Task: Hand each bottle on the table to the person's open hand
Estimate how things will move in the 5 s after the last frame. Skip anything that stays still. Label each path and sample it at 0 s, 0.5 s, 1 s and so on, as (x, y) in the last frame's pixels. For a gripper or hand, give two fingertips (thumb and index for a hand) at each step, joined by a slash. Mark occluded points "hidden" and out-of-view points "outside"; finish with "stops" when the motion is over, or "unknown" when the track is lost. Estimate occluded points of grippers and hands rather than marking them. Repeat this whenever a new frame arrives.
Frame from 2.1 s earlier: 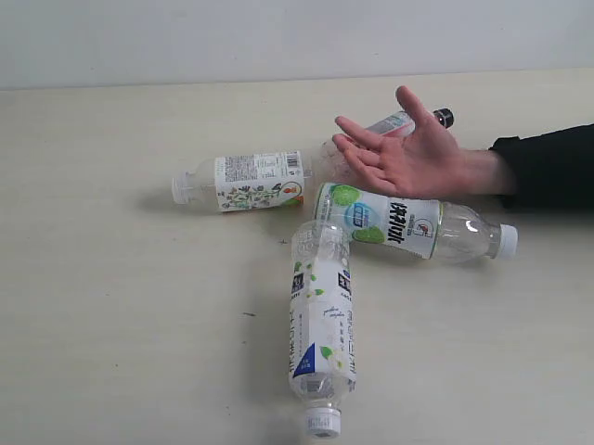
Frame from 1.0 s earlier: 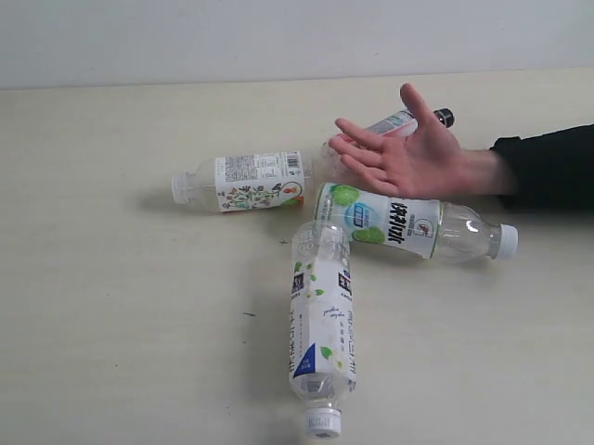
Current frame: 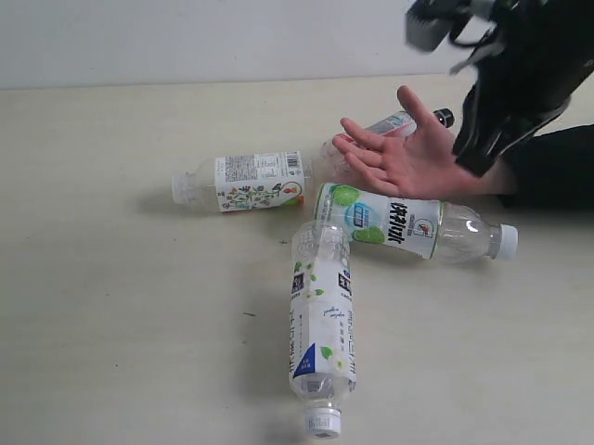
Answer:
clear bottle with lime label: (413, 224) (413, 224) (412, 232) (416, 235) (440, 187) (452, 133) (441, 121) (418, 149) (418, 152) (420, 157) (447, 146)
person's hand: (403, 88)/(343, 121) (404, 88)/(343, 121) (404, 87)/(342, 120) (405, 88)/(343, 119) (406, 89)/(345, 118) (410, 91)/(347, 115) (416, 96)/(351, 119) (422, 107)/(360, 133) (424, 109)/(355, 136) (427, 121)/(347, 143) (459, 105)/(371, 154)
robot's right gripper: (467, 152)/(470, 147) (412, 226)/(429, 174) (400, 260)/(413, 210) (398, 268)/(409, 225) (415, 233)/(431, 188) (444, 105)/(509, 80) (382, 147)/(436, 131) (387, 168)/(439, 154) (375, 171)/(451, 151) (376, 99)/(459, 79) (512, 37)/(513, 36)

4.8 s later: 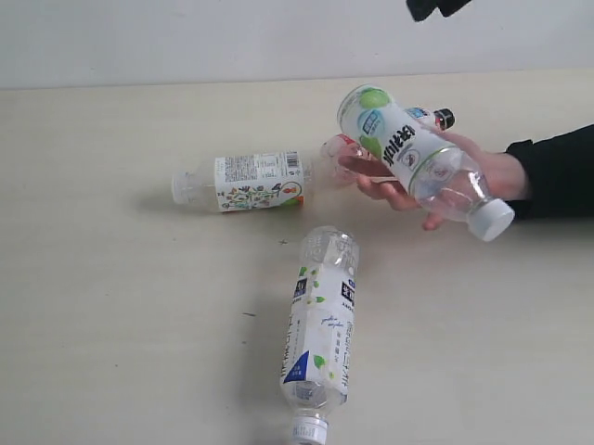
clear bottle with lime label: (420, 159) (486, 125) hidden hidden hidden hidden hidden hidden hidden hidden hidden
person's hand: (423, 126)/(341, 160) (513, 74)/(416, 146) outside outside outside outside outside outside (540, 0)/(488, 7) (408, 94)/(351, 131) (407, 95)/(347, 135)
robot's right gripper: (418, 12)/(444, 9) outside outside outside outside outside outside outside outside outside outside

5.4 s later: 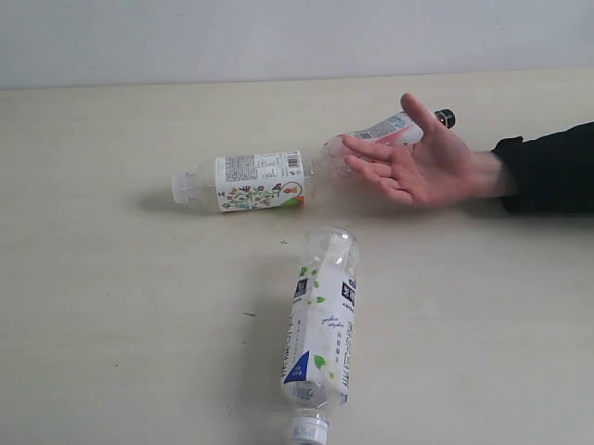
clear bottle with white and blue leaf label: (320, 331) (320, 331) (320, 331) (320, 331) (320, 331) (321, 330) (323, 327) (324, 323) (375, 251) (435, 179) (447, 165)
person's hand: (406, 96)/(343, 138) (406, 95)/(343, 138) (406, 95)/(343, 139) (406, 96)/(343, 139) (406, 96)/(343, 139) (406, 96)/(343, 139) (406, 96)/(343, 139) (406, 96)/(343, 139) (407, 96)/(343, 139) (412, 98)/(346, 138) (422, 107)/(352, 145)
robot's right gripper: outside (498, 238)/(500, 237) (378, 271)/(391, 271) (253, 268)/(348, 271) (278, 294)/(375, 290) (277, 299)/(374, 295) (290, 319)/(353, 314) (290, 319)/(353, 314) (318, 227)/(388, 227) (401, 165)/(467, 157) (404, 159)/(458, 143)

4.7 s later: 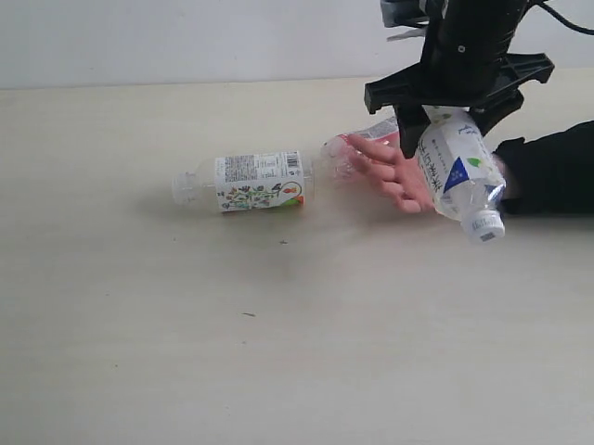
clear bottle with white and blue leaf label: (452, 156) (444, 170) (442, 174) (441, 174) (439, 174) (437, 172) (426, 168) (416, 164) (409, 162) hidden hidden
person's hand: (415, 98)/(348, 137) (427, 113)/(355, 150) (432, 121)/(361, 155) (432, 122)/(361, 153) (433, 125)/(364, 158) (433, 129)/(369, 170) (426, 130)/(376, 179) (418, 132)/(384, 188) (414, 133)/(388, 193) outside outside
robot's right gripper: (406, 152)/(468, 140) (402, 174)/(454, 157) (404, 176)/(456, 159) (404, 176)/(456, 159) (402, 177)/(472, 151) (404, 128)/(481, 103) (452, 52)/(453, 52) outside outside stops

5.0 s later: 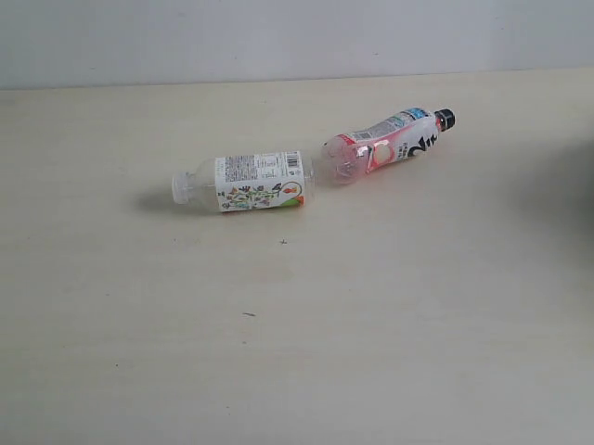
person's hand: outside outside outside outside (430, 94)/(392, 124) (422, 95)/(372, 130) (414, 96)/(353, 136) (409, 96)/(342, 140) stops
robot's right gripper: outside outside outside outside outside outside outside outside outside (430, 66)/(450, 57) (320, 127)/(341, 83)

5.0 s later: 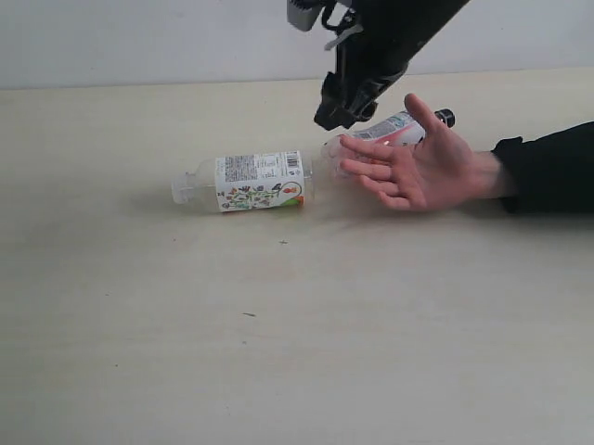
clear bottle with floral label: (247, 183) (247, 183) (247, 183) (247, 183) (247, 183) (247, 179) (246, 160) (271, 101) (371, 91) (446, 144) (433, 163)
person's hand: (409, 96)/(342, 139) (409, 96)/(343, 139) (409, 97)/(343, 139) (408, 97)/(343, 140) (408, 98)/(344, 141) (408, 98)/(345, 141) (408, 98)/(345, 141) (408, 98)/(345, 141) (411, 98)/(346, 139) (420, 103)/(354, 141) (427, 109)/(362, 146)
robot's right gripper: (320, 127)/(341, 83) (276, 180)/(276, 120) (267, 192)/(268, 129) (266, 198)/(270, 136) (270, 203)/(273, 142) (271, 217)/(275, 165) (265, 194)/(276, 154) (258, 131)/(291, 98) (361, 95)/(418, 65) (422, 168)/(476, 150) (408, 182)/(459, 167)

